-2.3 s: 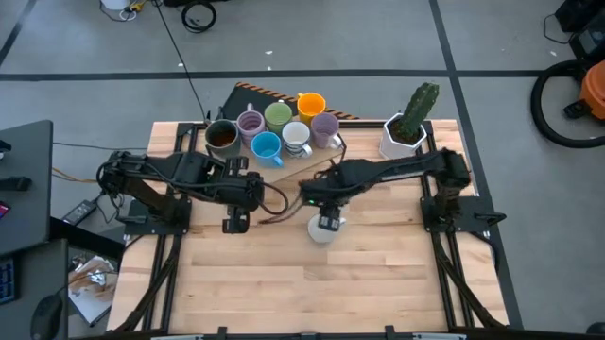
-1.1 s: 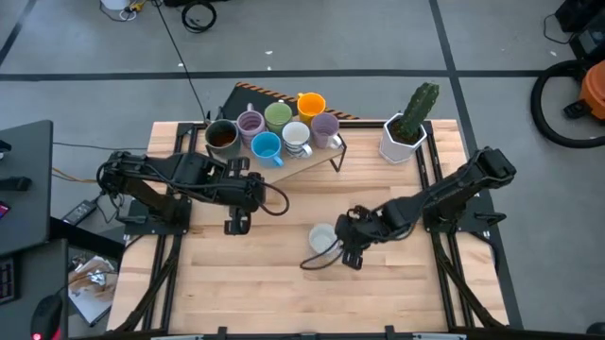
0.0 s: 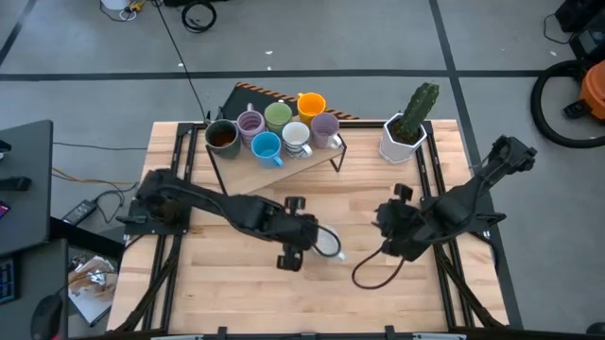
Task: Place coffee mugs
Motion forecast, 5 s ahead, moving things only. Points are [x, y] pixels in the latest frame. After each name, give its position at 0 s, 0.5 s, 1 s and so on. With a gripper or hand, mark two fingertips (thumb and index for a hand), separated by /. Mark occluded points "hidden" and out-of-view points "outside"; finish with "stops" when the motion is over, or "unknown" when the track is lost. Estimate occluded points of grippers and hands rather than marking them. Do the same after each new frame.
white mug with pale blue exterior: [325, 242] [325, 242] [325, 242] [321, 239] [309, 232] [292, 220] [272, 205] [251, 190] [240, 178] [237, 170] [236, 168]
robot's left gripper: [308, 231]/[307, 240] [328, 255]/[326, 266] [332, 244]/[332, 260] [331, 247]/[330, 256] [319, 254]/[319, 255] [279, 233]/[279, 234] [259, 227]/[259, 228] [238, 204]/[238, 205] [235, 184]/[235, 185] [236, 180]/[236, 181] [237, 174]/[236, 179]

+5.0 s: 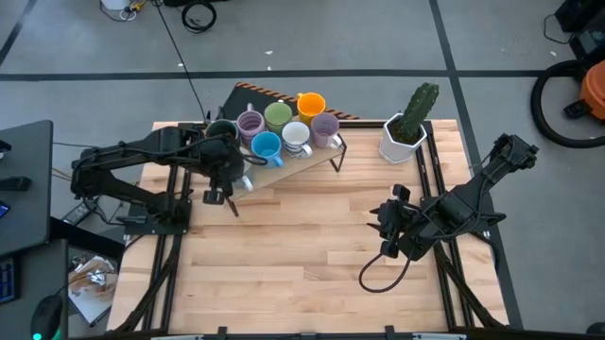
robot's left gripper: [237, 174]/[236, 179] [239, 163]/[238, 175] [233, 181]/[232, 194] [242, 211]/[239, 224] [241, 210]/[237, 223] [239, 208]/[237, 218] [238, 215]/[237, 221] [237, 224]/[235, 228] stops
robot's right gripper: [368, 224]/[370, 213] [368, 223]/[370, 212] [371, 217]/[373, 207] [371, 206]/[372, 202] [370, 189]/[371, 189] [376, 185]/[376, 184] [378, 174]/[378, 173] stops

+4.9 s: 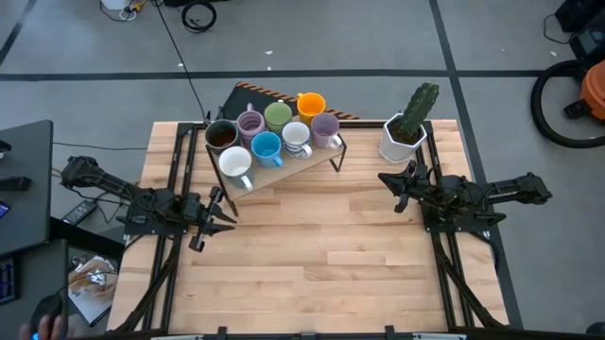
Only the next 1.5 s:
human hand: [18, 338]/[25, 326] [17, 336]/[28, 302] [19, 336]/[31, 303] [23, 333]/[37, 300]

